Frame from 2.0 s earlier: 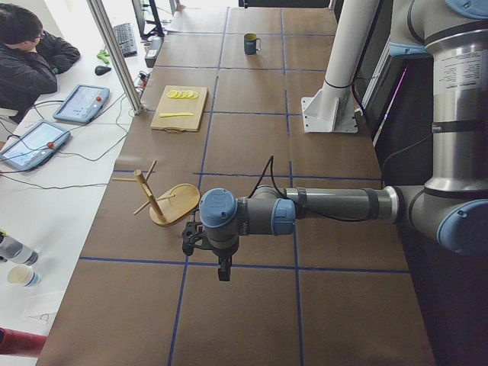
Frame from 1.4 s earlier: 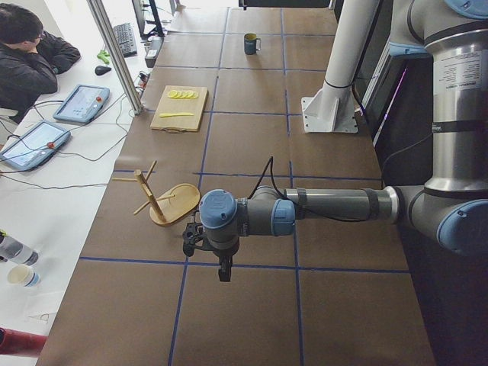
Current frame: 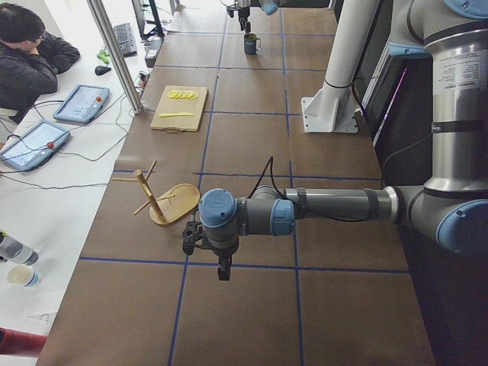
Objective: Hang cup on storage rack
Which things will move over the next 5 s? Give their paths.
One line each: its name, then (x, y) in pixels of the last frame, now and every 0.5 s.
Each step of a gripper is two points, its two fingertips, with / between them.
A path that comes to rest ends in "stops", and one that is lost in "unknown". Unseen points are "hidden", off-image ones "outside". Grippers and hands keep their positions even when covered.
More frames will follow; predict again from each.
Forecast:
dark teal cup with yellow interior: (251, 43) (251, 43) (247, 46) (242, 50) (237, 56) (240, 75) (244, 93) (246, 103) stops
robot's left gripper: (227, 275)/(230, 246) (227, 275)/(230, 247) (227, 274)/(230, 246) (226, 274)/(229, 245) (226, 273)/(229, 245) (226, 272)/(230, 244) (228, 269)/(231, 241) (228, 268)/(231, 240) (228, 268)/(231, 240) (227, 267)/(230, 239) (220, 259)/(225, 232)
robot's right gripper: (247, 36)/(242, 30) (249, 41)/(245, 37) (248, 41)/(248, 40) (246, 40)/(246, 40) (238, 48)/(238, 48) (240, 68)/(240, 68) (248, 87)/(248, 87) (249, 97)/(249, 97) (250, 100)/(252, 98) (239, 87)/(245, 79) (228, 55)/(232, 47)

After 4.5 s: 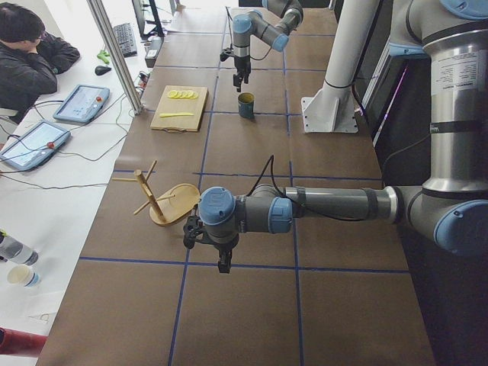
robot's left gripper: (227, 267)/(230, 239) (222, 261)/(226, 233) (204, 246)/(213, 220) (200, 237)/(210, 212) (196, 209)/(212, 190) (212, 169)/(228, 155) (226, 133)/(242, 124) (236, 116)/(252, 111) (243, 116)/(259, 112) (245, 117)/(260, 113) (248, 115)/(263, 110)
robot's right gripper: (240, 89)/(246, 82) (229, 58)/(233, 50) (223, 29)/(222, 22) (232, 11)/(229, 5) (246, 3)/outside stops

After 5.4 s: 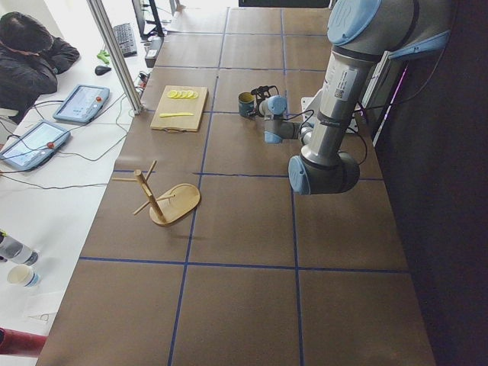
dark teal cup with yellow interior: (246, 105) (237, 103) (227, 102) (213, 104) (193, 111) (181, 114) (174, 114) (169, 121) (167, 134) (164, 145) (160, 153)
robot's left gripper: (250, 115)/(260, 111) (252, 112)/(255, 111) (246, 105)/(249, 103) (228, 106)/(230, 102) (208, 107)/(207, 103) (193, 103)/(191, 99) (185, 98)/(181, 95) (174, 111)/(169, 108) (174, 124)/(170, 121) (174, 134)/(170, 131) (168, 141)/(164, 139)

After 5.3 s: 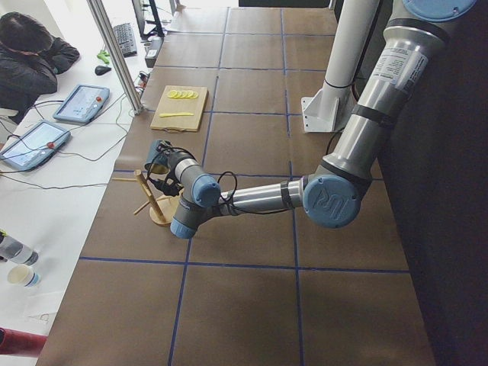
dark teal cup with yellow interior: (158, 157) (155, 162) (153, 167) stops
robot's left gripper: (166, 148)/(162, 145) (164, 158)/(160, 156) (164, 162)/(158, 159) (171, 166)/(152, 155) (174, 156)/(156, 141) (175, 176)/(168, 151) (177, 204)/(179, 179) (178, 222)/(183, 199) (162, 250)/(173, 226) (162, 279)/(176, 255) (166, 276)/(180, 251)

